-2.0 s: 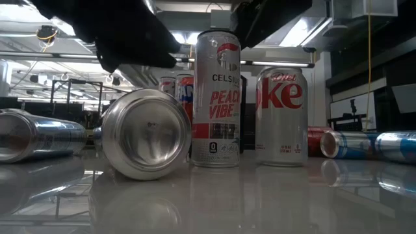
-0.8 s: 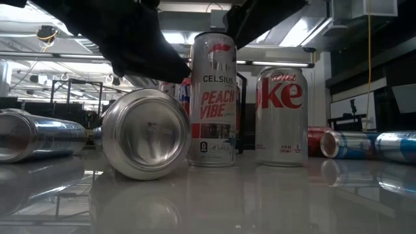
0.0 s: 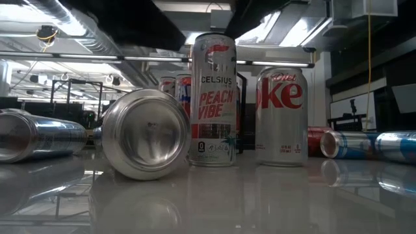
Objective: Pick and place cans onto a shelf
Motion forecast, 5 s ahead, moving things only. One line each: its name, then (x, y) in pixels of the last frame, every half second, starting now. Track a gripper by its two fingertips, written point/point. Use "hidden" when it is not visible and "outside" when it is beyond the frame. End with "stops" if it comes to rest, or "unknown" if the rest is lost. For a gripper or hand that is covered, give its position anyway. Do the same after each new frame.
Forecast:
Celsius Peach Vibe can: (213, 99) (213, 99) (213, 99) (213, 99) (213, 99) (213, 99) (213, 99) (213, 99) (212, 99) (211, 98) (178, 56)
robot's left gripper: (182, 46)/(185, 41) (184, 35)/(189, 26) (184, 37)/(190, 20) (185, 43)/(193, 16) (207, 57)/(221, 25) (210, 66)/(226, 41) (211, 65)/(228, 35) (211, 65)/(227, 37) (213, 83)/(231, 64) (215, 77)/(226, 64) (193, 31)/(196, 10)
robot's right gripper: (244, 23)/(224, 42) (241, 20)/(222, 39) (240, 21)/(221, 41) (238, 37)/(218, 54) (238, 37)/(218, 53) (238, 37)/(218, 53) (238, 37)/(218, 53) (238, 36)/(218, 53) (237, 36)/(218, 53) (237, 36)/(218, 53) (241, 2)/(224, 23)

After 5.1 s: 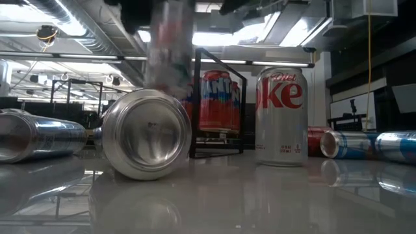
Celsius Peach Vibe can: (170, 45) (138, 17) (136, 42) (140, 81) (143, 90) (145, 100) (147, 106) stops
robot's left gripper: (183, 20)/outside (143, 7)/outside (139, 28)/(140, 22) (146, 67)/(148, 62) (151, 84)/(152, 78) (155, 92)/(155, 87) (155, 93)/(156, 88) (153, 96)/(154, 92) (154, 98)/(155, 95) stops
robot's right gripper: outside/(223, 14) outside outside/(215, 15) (218, 4)/(215, 19) stops

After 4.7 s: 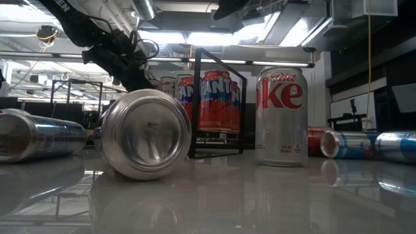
robot's left gripper: (153, 99)/(155, 95) (153, 99)/(155, 96) (153, 100)/(155, 96) (154, 97)/(156, 92) (152, 80)/(156, 75) (135, 71)/(144, 68) (122, 83)/(132, 84) (131, 90)/(140, 92) (133, 89)/(142, 91) (129, 76)/(137, 76) (143, 62)/(147, 53)
robot's right gripper: (220, 6)/(214, 19) (220, 6)/(214, 19) (220, 6)/(214, 19) (220, 6)/(214, 19) (220, 6)/(214, 19) (220, 6)/(214, 19) (219, 5)/(214, 18) (219, 5)/(214, 18) (219, 5)/(214, 18) (220, 8)/(215, 20) (234, 3)/(224, 24)

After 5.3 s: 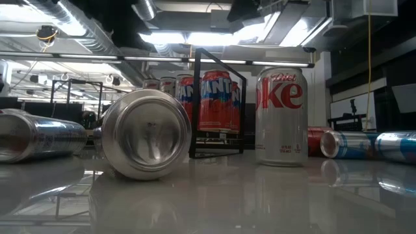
red Fanta can: hidden hidden hidden hidden hidden hidden (0, 131) (3, 131) (8, 131) (17, 132) (26, 132)
slim blue and silver can: (36, 136) (36, 136) (36, 136) (36, 136) (36, 136) (36, 136) (42, 137) (54, 138) (66, 138) (72, 139) (78, 139)
robot's left gripper: (151, 49)/(151, 34) (150, 33)/(143, 11) (142, 33)/outside (27, 29)/outside outside outside outside outside outside outside/(2, 142) (4, 139)/(29, 137)
robot's right gripper: outside/(229, 18) outside/(259, 20) (281, 0)/(262, 26) outside/(250, 20) stops

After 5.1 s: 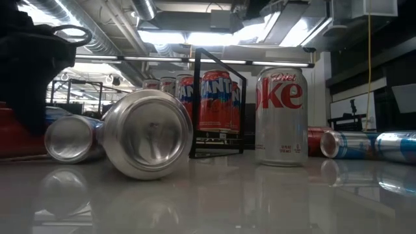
red Fanta can: (27, 132) (54, 120) (90, 99) (126, 73) (138, 75) (145, 94) (149, 100) stops
silver can: (148, 134) (158, 134) (159, 135) (147, 134) (143, 134) (148, 134) (149, 134) (147, 134) stops
slim blue and silver can: (79, 139) (84, 139) (85, 139) (76, 138) (63, 138) (45, 137) (28, 136) (17, 136) (10, 136) stops
robot's left gripper: (14, 136)/(39, 134) (49, 126)/(73, 122) (94, 98)/(115, 91) (124, 63)/(144, 57) (131, 72)/(152, 68) (139, 98)/(161, 95) (139, 98)/(162, 96) (139, 99)/(164, 97) (139, 100)/(164, 98) (139, 100)/(164, 98) (139, 103)/(164, 102)
robot's right gripper: outside/(249, 18) outside/(249, 18) outside/(238, 12) outside/(233, 8) outside outside/(189, 14) (167, 27)/(175, 38) (160, 42)/(170, 49) stops

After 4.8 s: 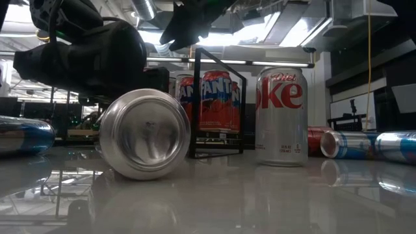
robot's left gripper: (139, 101)/(164, 99) (139, 103)/(164, 101) (139, 102)/(164, 100) (139, 102)/(164, 101) (137, 106)/(168, 104) (137, 96)/(168, 90) (137, 90)/(168, 87) (137, 75)/(167, 69) (134, 49)/(159, 42) (130, 44)/(147, 37) (129, 57)/(144, 52)
robot's right gripper: (161, 42)/(170, 49) (161, 42)/(170, 49) (161, 42)/(170, 49) (161, 42)/(170, 49) (161, 42)/(170, 49) (161, 42)/(170, 49) (161, 40)/(171, 48) (162, 31)/(171, 40) (176, 17)/(183, 28) (209, 20)/(213, 33) (251, 24)/(255, 30)

